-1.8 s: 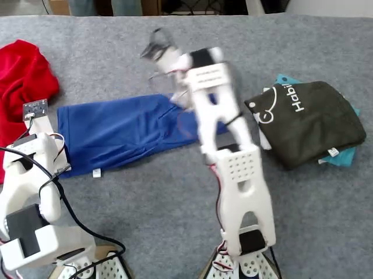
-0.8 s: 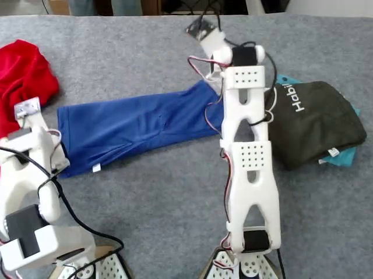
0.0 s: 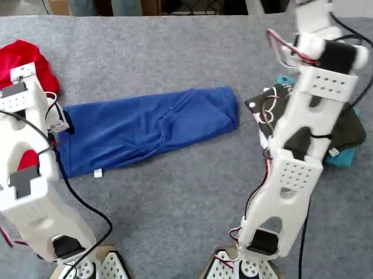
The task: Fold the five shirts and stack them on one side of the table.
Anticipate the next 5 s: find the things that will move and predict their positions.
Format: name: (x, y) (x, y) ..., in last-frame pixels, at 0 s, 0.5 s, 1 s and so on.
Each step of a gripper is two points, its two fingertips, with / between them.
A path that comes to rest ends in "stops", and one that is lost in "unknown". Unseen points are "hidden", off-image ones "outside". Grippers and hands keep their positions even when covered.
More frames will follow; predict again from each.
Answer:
blue shirt: (143, 128) (143, 128) (139, 128) (146, 126) (157, 124) (179, 119) (185, 117) (189, 116) (193, 116) stops
left gripper: (73, 133)/(59, 139) (76, 129)/(62, 136) (71, 128)/(65, 131) (98, 120)/(95, 122) (134, 110)/(131, 112) (185, 107)/(182, 108) (206, 105)/(203, 106) (218, 108)/(212, 109) (206, 101)/(194, 104) (168, 90)/(153, 95) (154, 99)/(146, 102)
right gripper: (293, 75)/(299, 75) (280, 74)/(286, 73) (278, 73)/(284, 73) (317, 79)/(323, 79) (366, 87)/(372, 88) (366, 87)/(372, 88) (366, 87)/(372, 88) (366, 87)/(372, 88) (346, 83)/(352, 84) (279, 87)/(284, 86) (237, 126)/(241, 124)

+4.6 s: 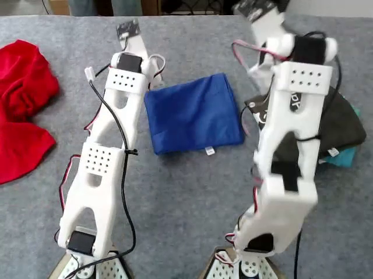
left gripper: (161, 93)/(147, 98) (152, 101)/(146, 103) (146, 95)/(140, 98) (145, 91)/(137, 94) (145, 110)/(136, 112) (147, 156)/(141, 156) (154, 158)/(148, 159) (157, 151)/(151, 152) (159, 153)/(153, 153) (158, 152)/(152, 153) (154, 148)/(148, 149)
right gripper: (260, 92)/(265, 90) (231, 134)/(235, 132) (232, 135)/(237, 133) (238, 109)/(242, 106) (240, 91)/(244, 89) (236, 87)/(240, 85) (230, 91)/(234, 88) (221, 96)/(226, 93) (225, 96)/(229, 93) (231, 87)/(235, 85) (227, 87)/(231, 84)

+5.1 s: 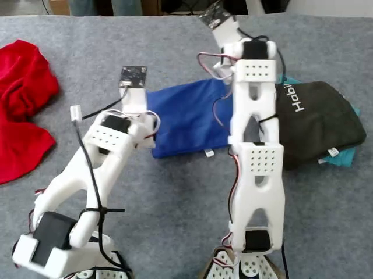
left gripper: (153, 146)/(147, 148) (163, 150)/(157, 151) (164, 143)/(158, 144) (158, 116)/(151, 117) (150, 103)/(144, 105) (147, 103)/(141, 105) (136, 100)/(130, 102) (119, 95)/(114, 97) (119, 96)/(114, 98) (119, 96)/(114, 98) (126, 98)/(119, 100)
right gripper: (226, 87)/(230, 85) (220, 96)/(224, 94) (226, 93)/(231, 90) (235, 81)/(240, 78) (250, 90)/(255, 88) (245, 121)/(250, 119) (218, 133)/(225, 132) (212, 128)/(224, 132) (214, 124)/(225, 127) (216, 119)/(227, 122) (217, 117)/(227, 118)

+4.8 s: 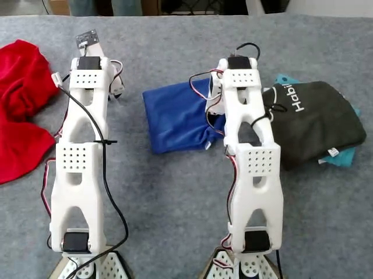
blue shirt: (190, 116) (191, 115) (191, 115) (193, 113) (193, 96) (221, 84) (266, 84) (306, 103) (316, 118) (316, 121) (316, 121)
left gripper: (119, 96)/(114, 98) (137, 99)/(127, 103) (156, 102)/(140, 108) (161, 98)/(149, 103) (157, 85)/(153, 87) (183, 79)/(179, 80) (225, 84)/(221, 85) (259, 105)/(253, 106) (259, 109)/(243, 114) (234, 94)/(219, 102) (146, 76)/(131, 82)
right gripper: (217, 117)/(227, 119) (218, 117)/(225, 118) (218, 117)/(224, 118) (219, 117)/(223, 117) (221, 102)/(226, 103) (252, 94)/(256, 95) (300, 96)/(305, 98) (339, 113)/(343, 116) (344, 125)/(349, 128) (343, 127)/(350, 131) (335, 117)/(347, 122)

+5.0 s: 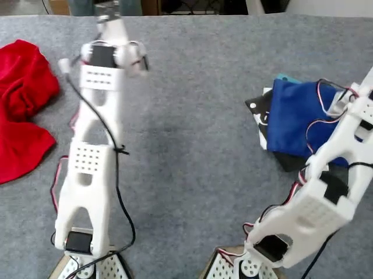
red shirt: (20, 110) (20, 110) (20, 110) (21, 110) (30, 118) (61, 149) (71, 165) (77, 171) (96, 162) (143, 139) (158, 135)
left gripper: (146, 76)/(131, 82) (65, 105)/(58, 112) (2, 128)/(1, 136) (12, 127)/(6, 130) (32, 127)/(28, 130) (100, 160)/(96, 162) (81, 182)/(68, 188) (39, 187)/(25, 197) (32, 196)/(18, 209) (57, 181)/(42, 195) (77, 183)/(61, 192)
right gripper: (335, 117)/(347, 122) (337, 107)/(349, 112) (335, 94)/(347, 99) (314, 77)/(327, 80) (297, 74)/(310, 77) (292, 74)/(305, 77) (223, 94)/(236, 91) (125, 128)/(136, 120) (128, 132)/(137, 124) (195, 108)/(201, 105) (214, 110)/(219, 108)

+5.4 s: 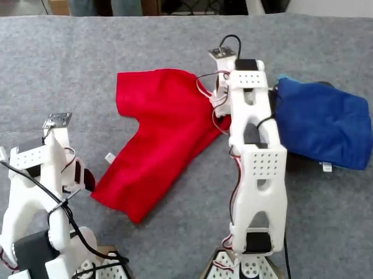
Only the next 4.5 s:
red shirt: (163, 135) (163, 135) (163, 135) (163, 135) (161, 135) (159, 134) (157, 133) (157, 132) stops
left gripper: (93, 188)/(75, 191) (101, 188)/(82, 191) (105, 188)/(86, 191) (107, 190)/(88, 193) (102, 184)/(88, 187) (93, 171)/(85, 174) (87, 164)/(81, 166) (86, 165)/(75, 165) (84, 166)/(69, 163) (83, 166)/(66, 163)

